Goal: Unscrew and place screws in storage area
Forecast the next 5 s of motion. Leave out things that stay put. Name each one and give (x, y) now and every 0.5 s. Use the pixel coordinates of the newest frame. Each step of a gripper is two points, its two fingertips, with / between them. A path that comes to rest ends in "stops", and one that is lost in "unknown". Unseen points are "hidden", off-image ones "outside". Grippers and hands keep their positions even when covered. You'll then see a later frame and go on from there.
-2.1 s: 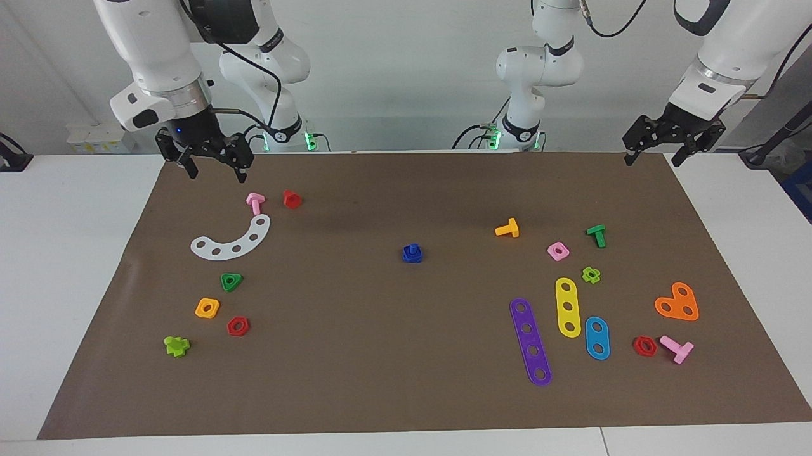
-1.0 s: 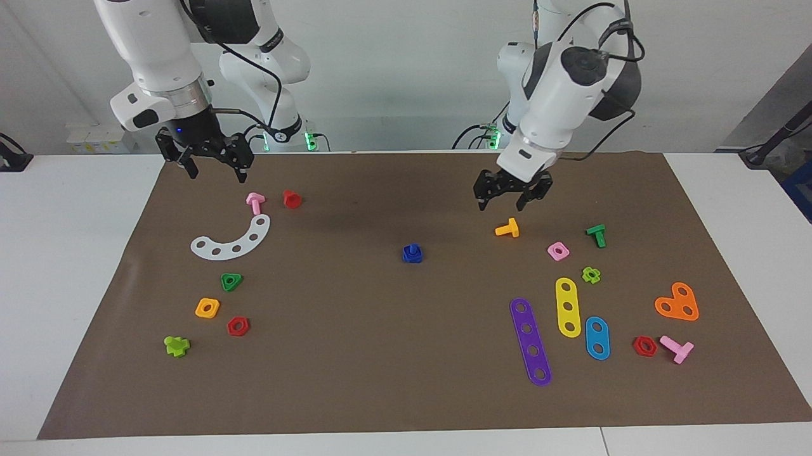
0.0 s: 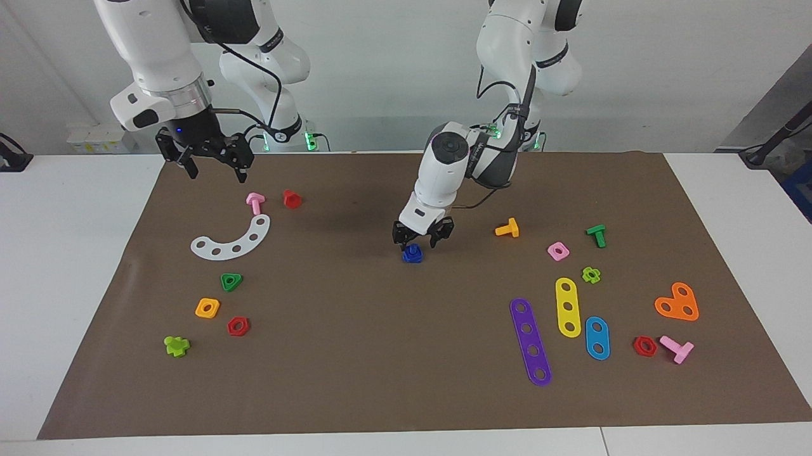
blue square nut: (412, 252) (412, 252) (412, 252) (411, 252) (411, 252) (430, 260) (490, 276) (531, 279) (524, 276) stops
robot's left gripper: (402, 248)/(430, 245) (399, 251)/(422, 248) (398, 250)/(420, 248) (399, 251)/(415, 249) (400, 254)/(416, 252) (412, 254)/(428, 250) (485, 275)/(502, 272) (521, 274)/(538, 275) (512, 266)/(544, 269) (571, 244)/(605, 247) (628, 221)/(663, 223)
robot's right gripper: (196, 175)/(241, 179) (196, 175)/(241, 179) (196, 175)/(241, 179) (196, 175)/(241, 179) (196, 175)/(241, 179) (196, 176)/(241, 180) (243, 192)/(287, 194) (324, 228)/(364, 230) (371, 247)/(406, 247) (393, 259)/(424, 258) (398, 261)/(424, 260)

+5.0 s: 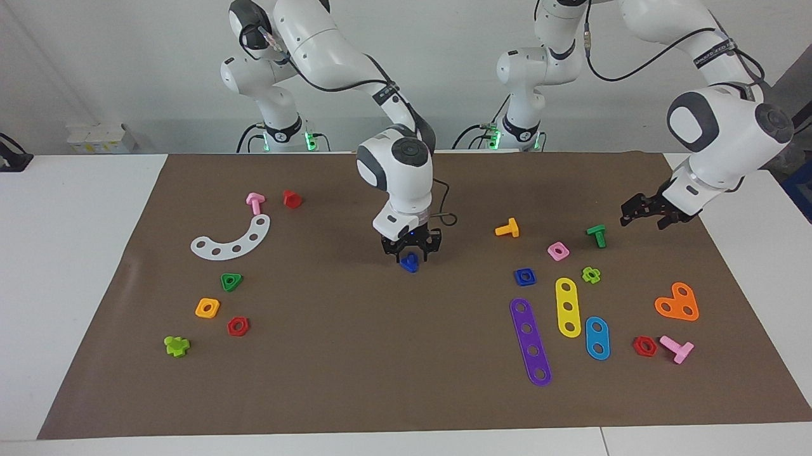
blue triangle-head screw: (410, 262) (410, 262) (409, 260) (352, 259) (287, 272) (266, 281) stops
robot's left gripper: (625, 222)/(660, 225) (639, 195)/(676, 198) (620, 175)/(659, 179) (616, 172)/(655, 176) (614, 176)/(656, 179) (635, 174)/(680, 175) (637, 161)/(682, 159) (612, 166)/(656, 163) (612, 171)/(655, 167) (622, 171)/(665, 169) (616, 171)/(658, 170)
robot's right gripper: (398, 261)/(424, 260) (404, 260)/(420, 259) (406, 258)/(413, 258) (347, 255)/(355, 256) (271, 270)/(278, 271) (263, 279)/(270, 280) (258, 281)/(273, 283) (227, 257)/(264, 263) (185, 204)/(228, 212) (173, 168)/(220, 173) (180, 168)/(226, 173)

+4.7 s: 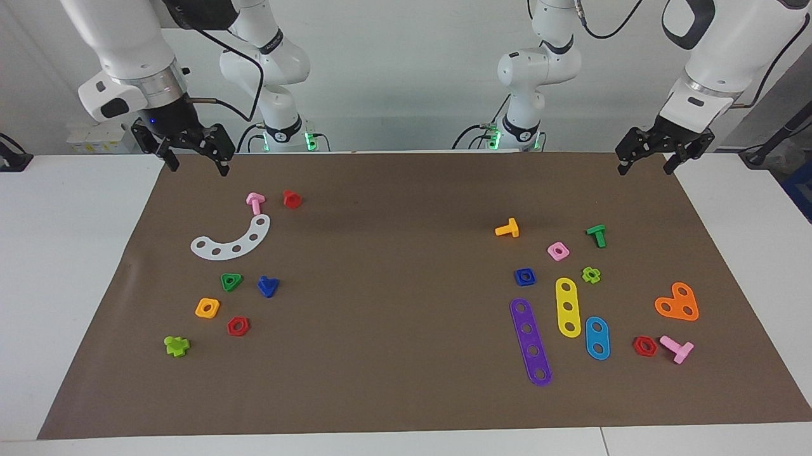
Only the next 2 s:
robot's left gripper: (623, 171)/(666, 170) (615, 170)/(657, 170) (601, 169)/(641, 170) stops

